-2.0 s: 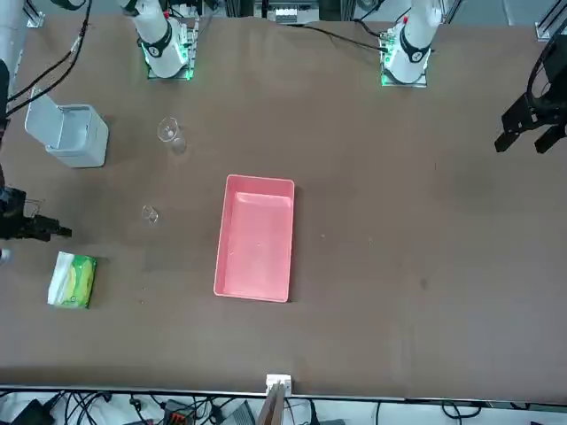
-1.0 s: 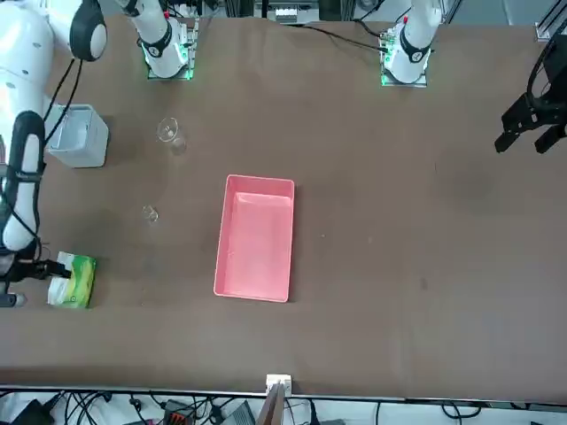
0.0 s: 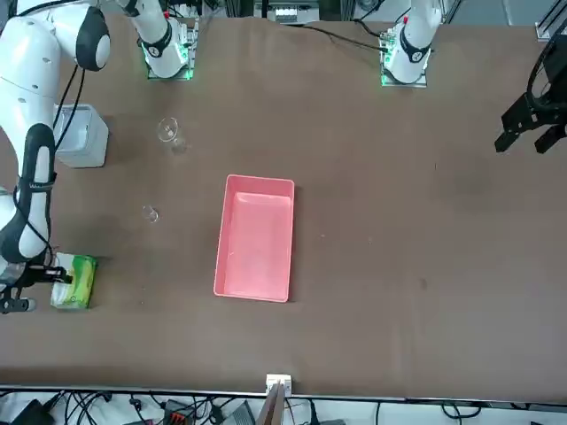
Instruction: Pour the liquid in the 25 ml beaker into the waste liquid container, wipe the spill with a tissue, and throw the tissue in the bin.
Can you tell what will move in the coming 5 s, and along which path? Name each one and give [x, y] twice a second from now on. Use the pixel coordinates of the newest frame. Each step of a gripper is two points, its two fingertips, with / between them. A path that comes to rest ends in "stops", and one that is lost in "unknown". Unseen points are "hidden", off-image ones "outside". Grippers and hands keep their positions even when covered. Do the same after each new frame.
white tissue: [63, 278] [61, 273] [59, 267] [57, 262] [68, 254] [80, 246] [113, 240] [156, 236] [180, 235] [197, 236] [206, 238]
left gripper: [66, 278]/[72, 280] [64, 272]/[69, 273] [62, 266]/[65, 266] [60, 259]/[62, 259] [71, 249]/[73, 249] [81, 239]/[83, 239] [115, 235]/[117, 235] [156, 233]/[158, 233] [180, 233]/[182, 233] [198, 234]/[200, 234] [209, 235]/[211, 235]

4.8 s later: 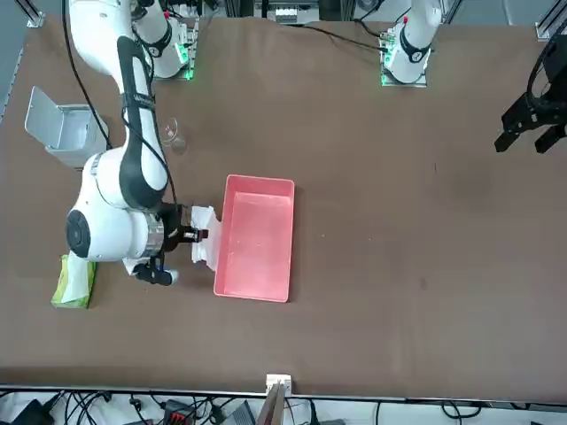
white tissue: [206, 236] [207, 240] [209, 244] [211, 248] [214, 251] stops
left gripper: [207, 234]/[209, 234] [211, 237]/[212, 237] [214, 240]/[216, 240] [217, 243]/[219, 243] [220, 243]/[221, 243] [221, 243]/[222, 243] [219, 247]/[221, 247] [219, 252]/[221, 252] stops

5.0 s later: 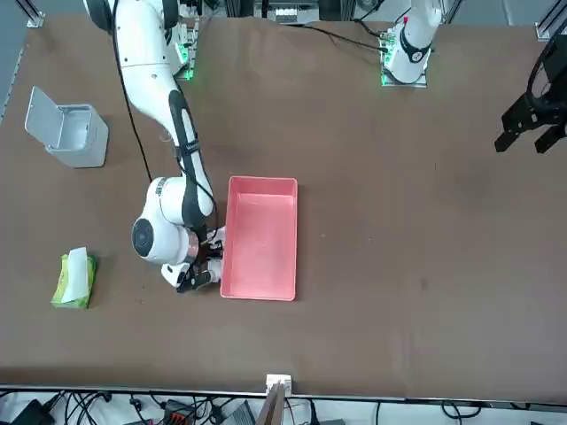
left gripper: [221, 252]/[223, 252] [222, 251]/[224, 251] [223, 246]/[225, 246] [224, 240]/[226, 240] [224, 238]/[225, 238] [219, 243]/[221, 243] [215, 250]/[217, 250] [212, 256]/[213, 256] [211, 258]/[213, 258] [211, 261]/[213, 261] [211, 265]/[212, 265]

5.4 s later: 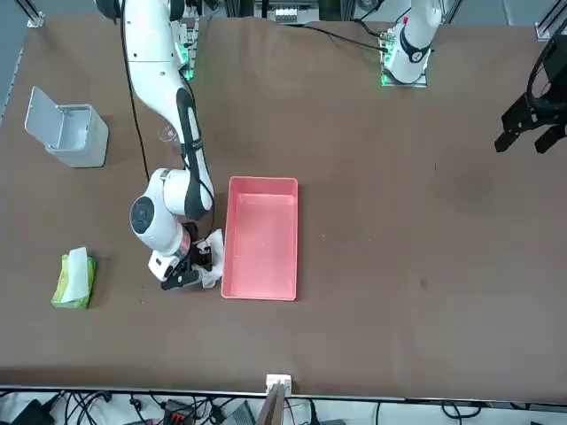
white tissue: [211, 259] [212, 259] [212, 259] [209, 261] [207, 263] [190, 262] [177, 251] [158, 223] [126, 192] [92, 160] [75, 140]
left gripper: [210, 267]/[212, 267] [210, 269]/[212, 269] [211, 270]/[213, 270] [206, 272]/[208, 272] [203, 271]/[205, 271] [191, 265]/[193, 265] [180, 251]/[182, 251] [157, 223]/[159, 222] [126, 191]/[128, 190] [91, 158]/[93, 157] [74, 136]/[76, 135]

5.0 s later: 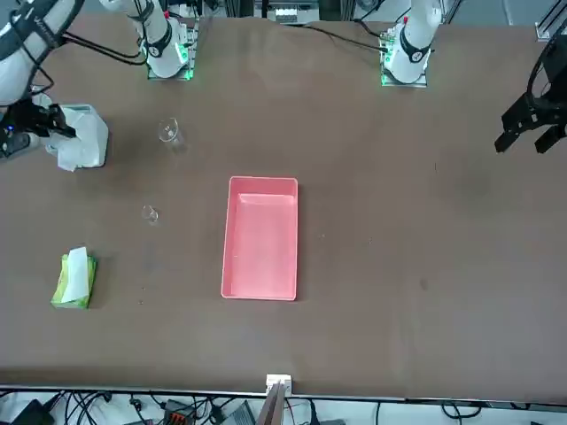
white tissue: [75, 140] [61, 129] [62, 123] [66, 119] [65, 115] [63, 111] [67, 118] [71, 127] [74, 129] stops
left gripper: [74, 136]/[76, 135] [59, 126]/[61, 125] [61, 121]/[62, 120] [64, 116]/[66, 115] [63, 112]/[65, 111] [61, 108]/[63, 107] [57, 110]/[64, 107] [53, 115]/[64, 110] [51, 125]/[59, 121] [48, 135]/[54, 132] [57, 162]/[62, 159]

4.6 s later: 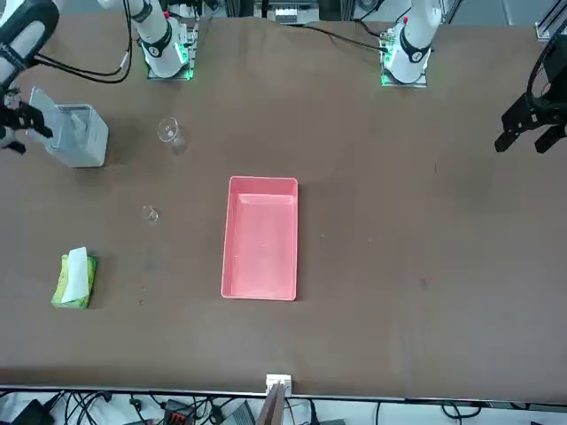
left gripper: [48, 137]/[53, 135] [61, 170]/[65, 167] [90, 191]/[94, 188] [113, 193]/[115, 189] [131, 189]/[132, 186] [133, 185]/[134, 182] [112, 172]/[114, 169] [96, 166]/[99, 162] [82, 163]/[85, 158] [71, 158]/[74, 154] [70, 151]/[74, 147]

